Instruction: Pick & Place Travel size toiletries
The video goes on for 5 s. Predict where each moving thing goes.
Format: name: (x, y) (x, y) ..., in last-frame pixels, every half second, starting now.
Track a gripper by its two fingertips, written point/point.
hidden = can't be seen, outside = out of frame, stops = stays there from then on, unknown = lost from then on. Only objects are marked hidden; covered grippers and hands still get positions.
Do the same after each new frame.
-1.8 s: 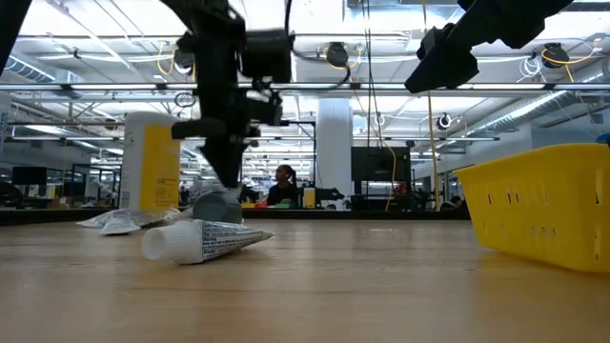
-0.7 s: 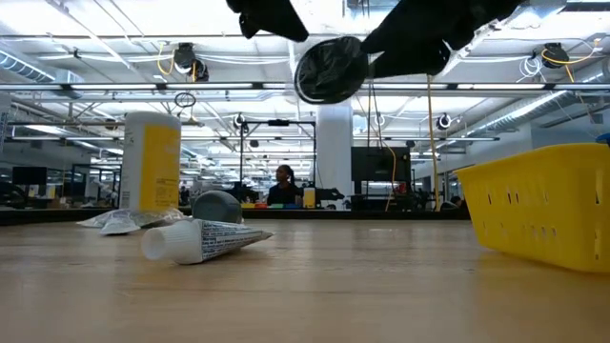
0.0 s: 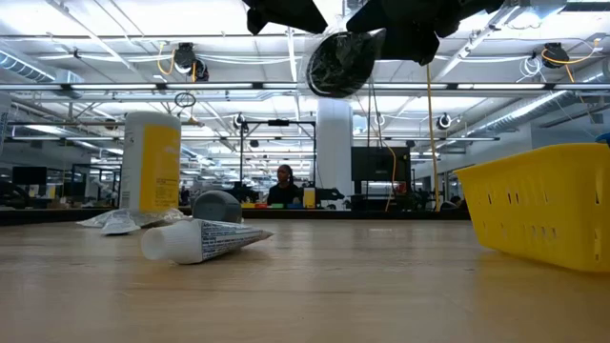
black round item in plastic wrap: (340, 64) (333, 63) (386, 55) (478, 42) (534, 34) hidden hidden hidden hidden hidden hidden
robot's left gripper: (326, 28)/(326, 28) (326, 29)/(326, 29) (317, 35)/(319, 32) (298, 19)/(302, 14) (297, 23)/(301, 17) (297, 23)/(301, 16) (297, 23)/(301, 16) (297, 23)/(301, 16) (297, 23)/(301, 16) (273, 48)/(277, 42) (189, 76)/(190, 68)
robot's right gripper: (344, 35)/(350, 60) (350, 60)/(350, 61) (356, 71)/(356, 72) (421, 67)/(419, 69) outside outside outside outside outside outside (565, 31)/(507, 73)

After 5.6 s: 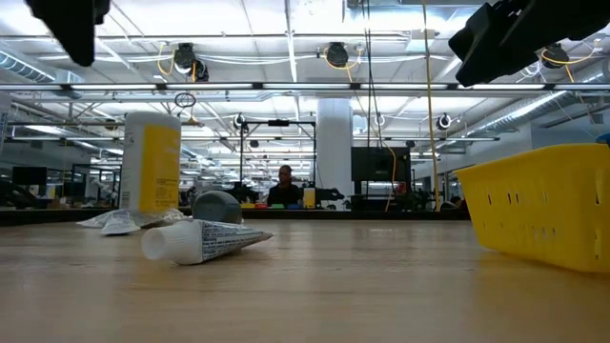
white toothpaste tube with red end: (2, 138) (2, 138) (2, 138) (4, 137) (57, 134) (251, 40) (343, 14) (363, 12) (364, 13) (361, 16) (394, 24)
robot's left gripper: (89, 72)/(87, 49) (18, 120)/(16, 111) outside outside (43, 120)/(43, 120) outside outside outside outside outside outside
robot's right gripper: (491, 64)/(455, 89) (491, 63)/(455, 88) (491, 63)/(455, 88) (491, 63)/(455, 89) (491, 64)/(454, 88) (468, 33)/(434, 62) (409, 33)/(390, 58) (373, 40)/(363, 61) (373, 56)/(370, 62) (374, 60)/(371, 65) (410, 74)/(406, 78)

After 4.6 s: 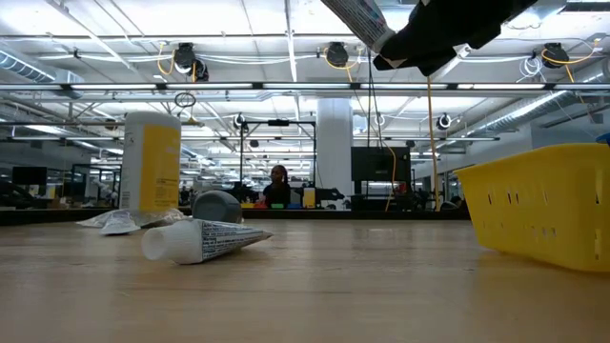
white toothpaste tube with red end: (360, 17) (402, 26) (498, 63) (593, 101) (585, 170) (578, 239) stops
robot's left gripper: outside outside (331, 6)/outside (312, 25)/(320, 2) (288, 44)/(296, 24) (281, 44)/(290, 23) (196, 91)/(201, 88) (130, 137)/(143, 149) (105, 171)/(137, 166) (108, 188)/(142, 183) (106, 216)/(141, 215)
robot's right gripper: (377, 65)/(374, 70) (434, 76)/(429, 81) outside outside outside outside outside/(606, 148) outside/(560, 136) stops

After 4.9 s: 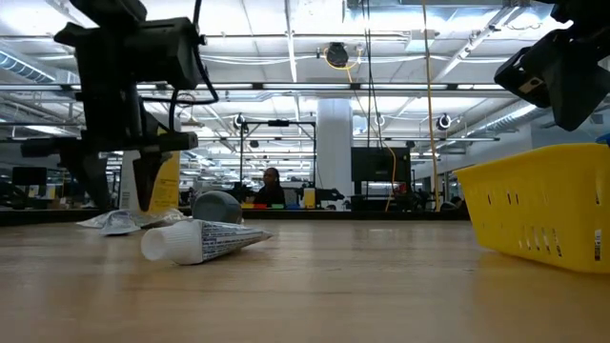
small white toothpaste tube: (120, 223) (120, 223) (118, 224) (117, 224) (189, 149) (260, 74) (303, 29) hidden hidden hidden hidden
robot's left gripper: (107, 214)/(142, 212) (109, 218)/(144, 217) (115, 223)/(150, 221) (119, 231)/(148, 231) (137, 228)/(144, 228) (253, 141)/(257, 138) outside outside outside outside outside
robot's right gripper: outside/(560, 134) outside/(558, 134) outside/(558, 134) outside/(557, 133) outside/(556, 133) (605, 81)/(541, 112) outside/(450, 22) outside outside outside outside

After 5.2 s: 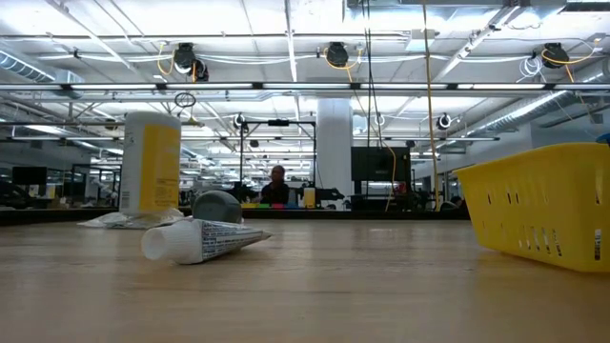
small white toothpaste tube: hidden hidden hidden (529, 17) (565, 50) (582, 99) hidden hidden hidden hidden hidden
robot's left gripper: outside outside outside outside (257, 49)/(253, 14) (231, 76)/(231, 48) (231, 76)/(231, 48) (232, 76)/(232, 48) (228, 80)/(236, 50) (207, 108)/(227, 84) (210, 171)/(237, 158)
robot's right gripper: outside outside outside (537, 34)/(537, 34) outside outside outside outside outside outside/(599, 91) outside/(582, 92)

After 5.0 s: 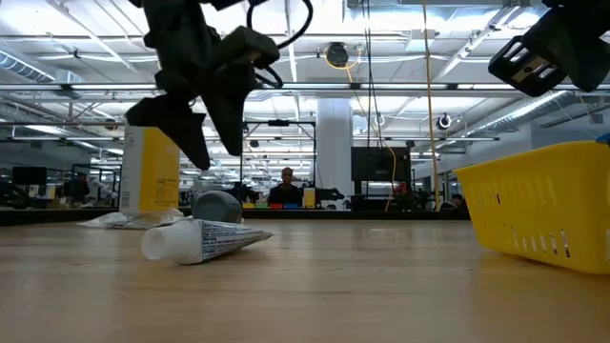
dark bottle with gray cap: (216, 212) (216, 212) (216, 212) (212, 212) (206, 213) (200, 213) (263, 164) (317, 96) (331, 40) (349, 12) (354, 5)
robot's left gripper: (210, 171)/(237, 158) (212, 176)/(248, 160) (190, 202)/(237, 193) (188, 241)/(235, 238) (184, 250)/(223, 250) (196, 244)/(221, 245) (262, 192)/(284, 189) (331, 111)/(349, 98) (341, 58)/(357, 42) (368, 21)/(385, 1) (376, 11)/outside
robot's right gripper: outside/(582, 92) outside/(583, 92) outside/(582, 93) outside/(582, 93) outside/(581, 93) (603, 73)/(563, 97) (587, 64)/(548, 88) (466, 50)/(449, 64) outside outside outside

